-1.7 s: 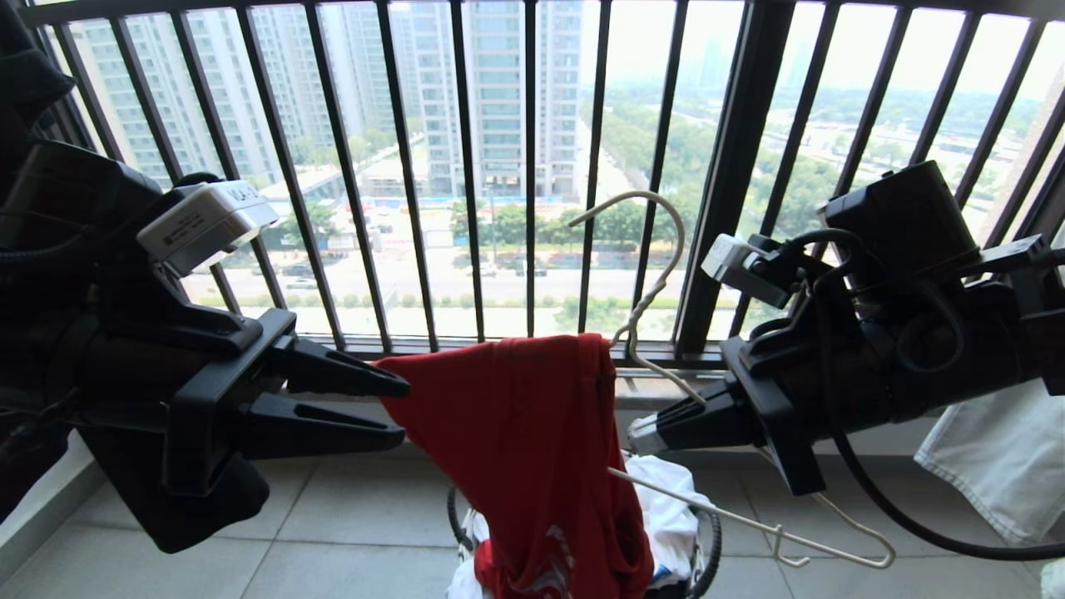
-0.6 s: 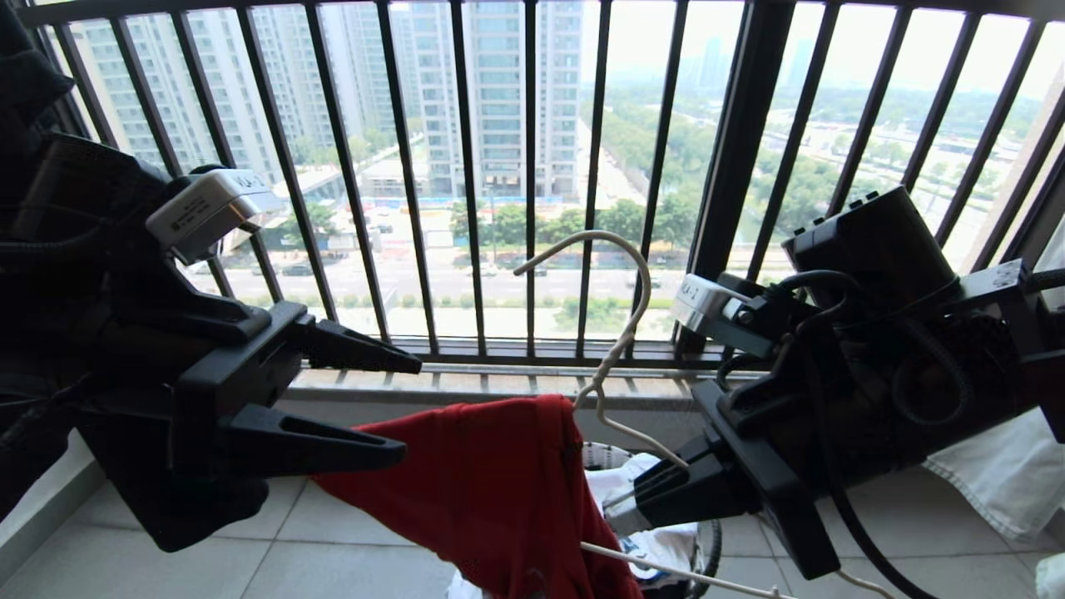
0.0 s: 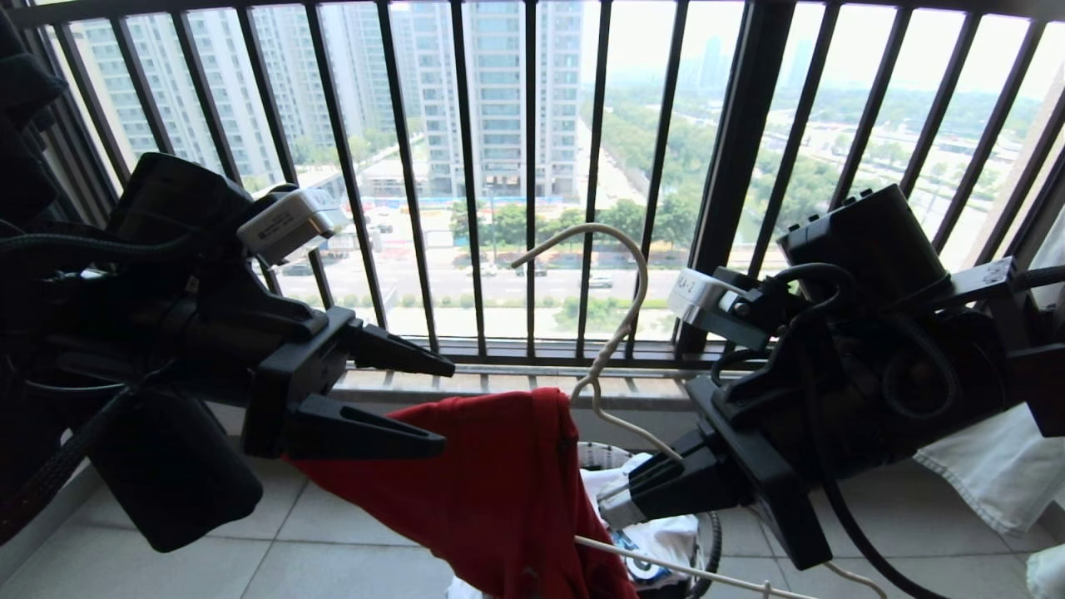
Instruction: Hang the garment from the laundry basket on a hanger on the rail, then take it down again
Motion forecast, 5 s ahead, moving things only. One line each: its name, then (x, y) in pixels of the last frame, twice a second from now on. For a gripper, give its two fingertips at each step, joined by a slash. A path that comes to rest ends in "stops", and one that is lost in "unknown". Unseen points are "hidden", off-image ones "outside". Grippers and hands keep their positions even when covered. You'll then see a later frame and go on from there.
red T-shirt: (489, 503) (507, 485) (525, 468) (538, 455) (534, 456) (529, 457) (523, 454) (516, 453) (507, 448) (493, 443) (479, 435)
white wire hanger: (589, 449) (610, 424) (632, 398) (648, 378) (642, 381) (637, 383) (634, 384) (629, 383) (607, 357) (580, 333) (559, 311)
robot's left gripper: (454, 365)/(443, 442) (501, 348)/(501, 410) (519, 329)/(535, 380) (527, 333)/(564, 385) (513, 352)/(549, 403) (520, 361)/(537, 386) (525, 369)/(530, 376) (525, 369)/(530, 376) (520, 357)/(523, 361) (509, 346)/(512, 349) (497, 346)/(500, 349)
robot's right gripper: (607, 512)/(607, 507) (635, 451)/(634, 448) (654, 436)/(653, 432) (663, 431)/(662, 427) (660, 432)/(659, 428) (660, 430)/(659, 426) (659, 427)/(658, 423) (664, 443)/(654, 401) (676, 412)/(667, 351) (704, 360)/(702, 307) (778, 357)/(777, 344)

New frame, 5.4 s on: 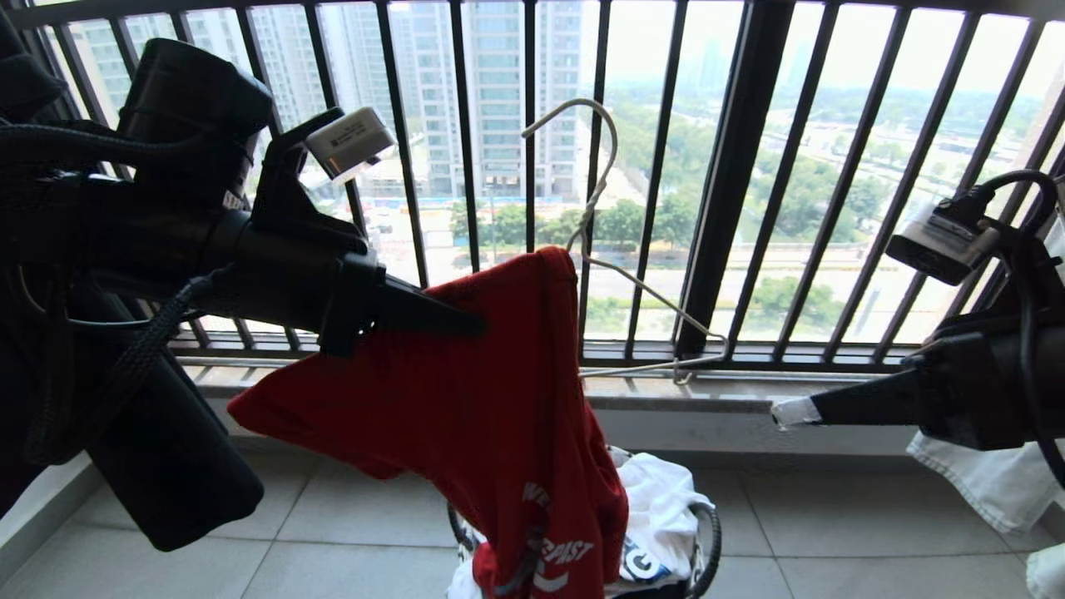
red T-shirt: (469, 423) (466, 399) (463, 387) stops
white wire hanger: (543, 286) (547, 236) (548, 207) stops
robot's left gripper: (484, 318)/(487, 320) (480, 277)/(482, 278) (474, 266)/(477, 267) stops
robot's right gripper: (781, 415)/(782, 415) (700, 433)/(701, 434) (649, 412)/(671, 426) (599, 421)/(649, 445) (581, 433)/(644, 456) (589, 461)/(665, 469) (617, 450)/(699, 446) (610, 443)/(691, 441) (598, 445)/(678, 442) (593, 467)/(675, 454) (641, 437)/(724, 422)

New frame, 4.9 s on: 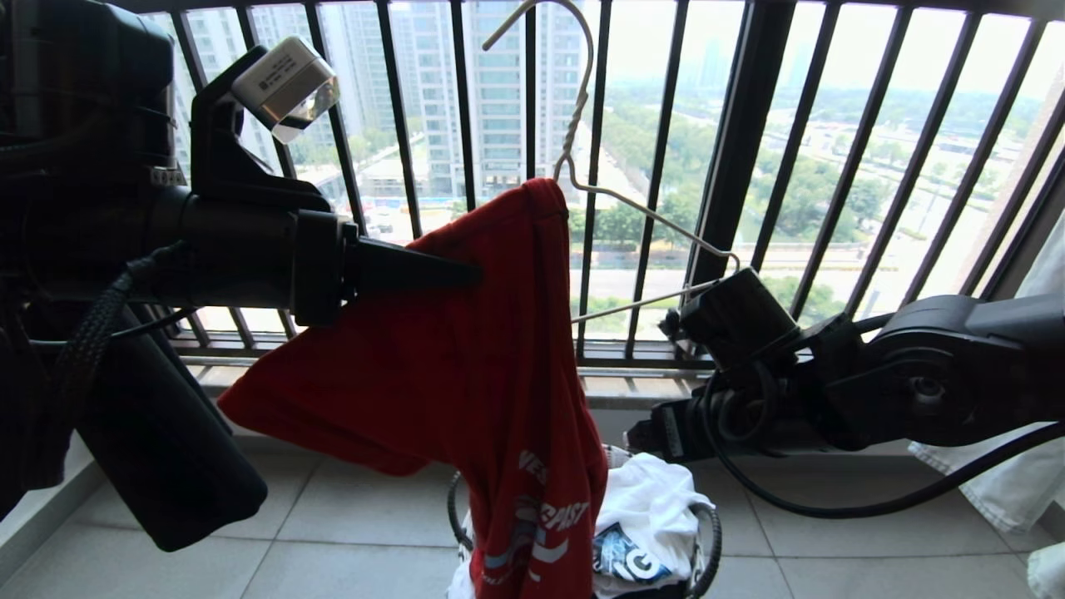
robot's right gripper: (629, 444)/(712, 429) (630, 413)/(712, 408) (599, 427)/(679, 426) (588, 443)/(670, 438) (580, 458)/(663, 449) (575, 470)/(658, 458) (568, 478)/(652, 465) (558, 495)/(644, 477) (577, 488)/(662, 467) (630, 453)/(716, 433) (600, 421)/(684, 420)

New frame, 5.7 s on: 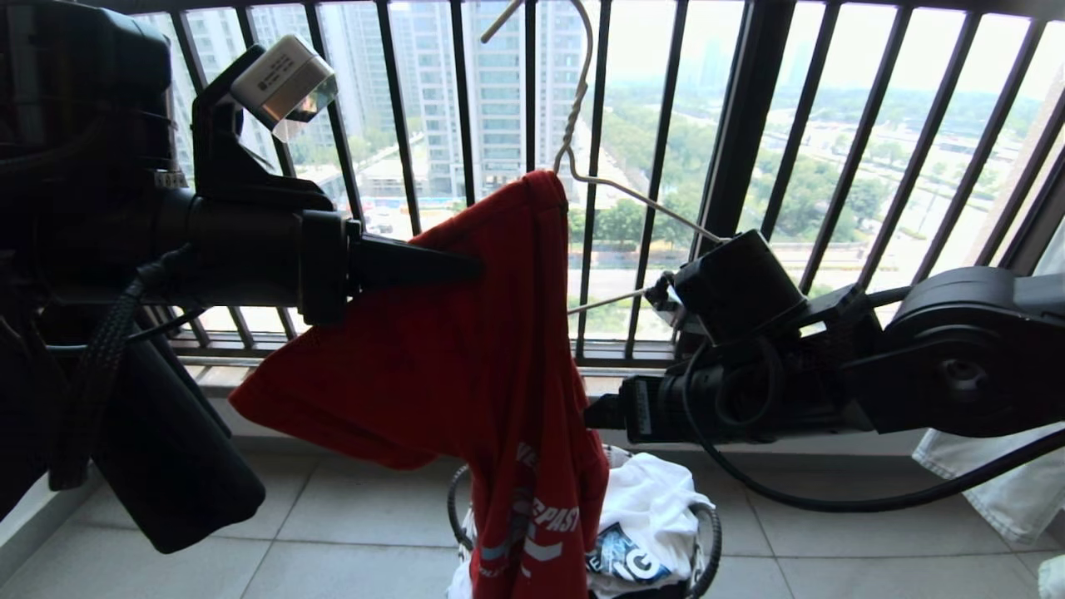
red T-shirt: (463, 383) (461, 383) (459, 383) (456, 387) (454, 394) (457, 394) (458, 389) (448, 385) (435, 380) stops
white wire hanger: (549, 201) (549, 201) (548, 199) (544, 212) (538, 236) (533, 235) (525, 227) (518, 222) (512, 219) stops
robot's left gripper: (475, 258)/(478, 259) (476, 258)/(478, 259) (474, 256)/(477, 257) (473, 254)/(475, 256) (472, 253)/(475, 255) (469, 250)/(472, 251) (463, 239)/(465, 240) (456, 234)/(458, 235) (454, 232)/(456, 233) (449, 230)/(451, 230) (446, 226)/(448, 227)
robot's right gripper: (580, 427)/(665, 427) (572, 437)/(657, 434) (562, 443)/(649, 435) (557, 467)/(643, 448) (575, 493)/(660, 462) (611, 481)/(696, 450) (649, 458)/(733, 432) (676, 445)/(730, 429) (707, 432)/(709, 432) (674, 463)/(676, 463) (611, 465)/(647, 475)

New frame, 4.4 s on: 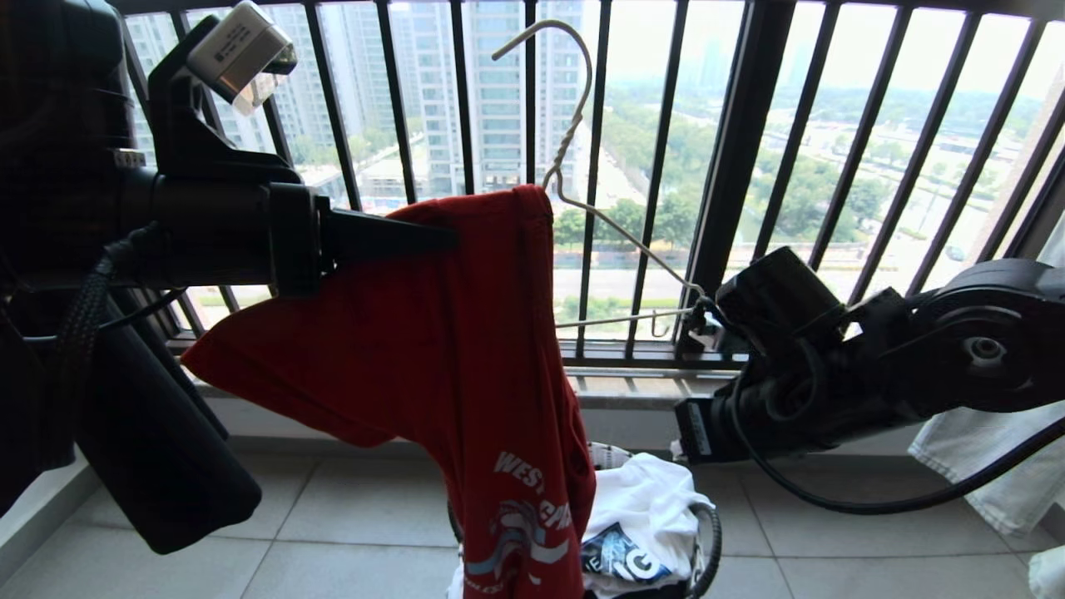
red T-shirt: (434, 379) (433, 378) (426, 363) (422, 359) (421, 358) stops
white wire hanger: (508, 216) (506, 215) (499, 190) (495, 184) (494, 183) (494, 181) (493, 180) (493, 178) (492, 178) (487, 174) (481, 169)
robot's left gripper: (449, 230)/(452, 230) (448, 228)/(450, 229) (439, 207)/(441, 208) (431, 202)/(433, 202) (429, 201)/(432, 202) (428, 200)/(430, 200) (427, 200)/(429, 200) (425, 198)/(427, 198) (424, 197)/(426, 197) (418, 194)/(421, 194) (410, 187)/(413, 187)
robot's right gripper: (680, 455)/(682, 455) (626, 469)/(654, 474) (575, 472)/(630, 486) (572, 440)/(639, 458) (567, 431)/(637, 450) (565, 419)/(637, 439) (555, 417)/(628, 436) (550, 419)/(624, 437) (567, 424)/(605, 433) (587, 420)/(589, 421) (630, 387)/(631, 388)

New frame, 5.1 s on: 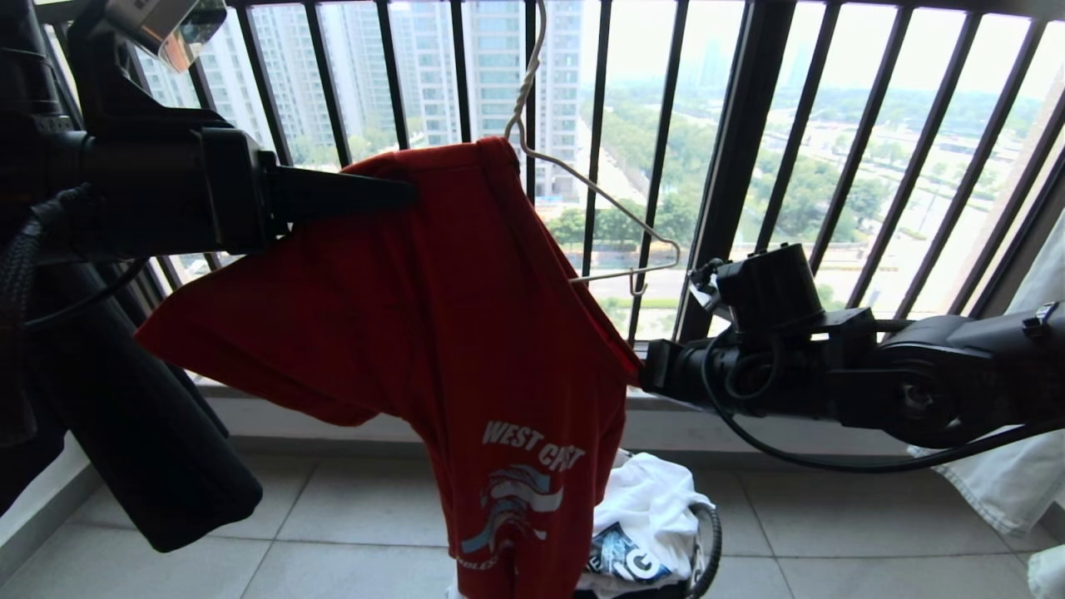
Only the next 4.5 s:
red T-shirt: (426, 349) (421, 352) (414, 351) (410, 349) (417, 354) (429, 359) (453, 367) (478, 374) (502, 377) (522, 383)
white wire hanger: (479, 168) (472, 170) (464, 164) (461, 159) (468, 165) (477, 173) (491, 185) (507, 197) (517, 210) (527, 228)
robot's left gripper: (408, 184)/(410, 184) (401, 178)/(403, 177) (397, 172)/(399, 171) (396, 164)/(398, 162) (403, 164)/(404, 162) (415, 176)/(416, 174) (428, 180)/(429, 178) (445, 202)/(447, 201) (458, 213)/(460, 212) (473, 224)/(475, 224)
robot's right gripper: (637, 383)/(638, 383) (645, 373)/(647, 373) (644, 360)/(646, 360) (637, 350)/(638, 350) (649, 334)/(650, 334) (661, 327)/(662, 327) (676, 321)/(678, 321) (691, 320)/(692, 320) (712, 308)/(713, 308) (722, 291)/(723, 291)

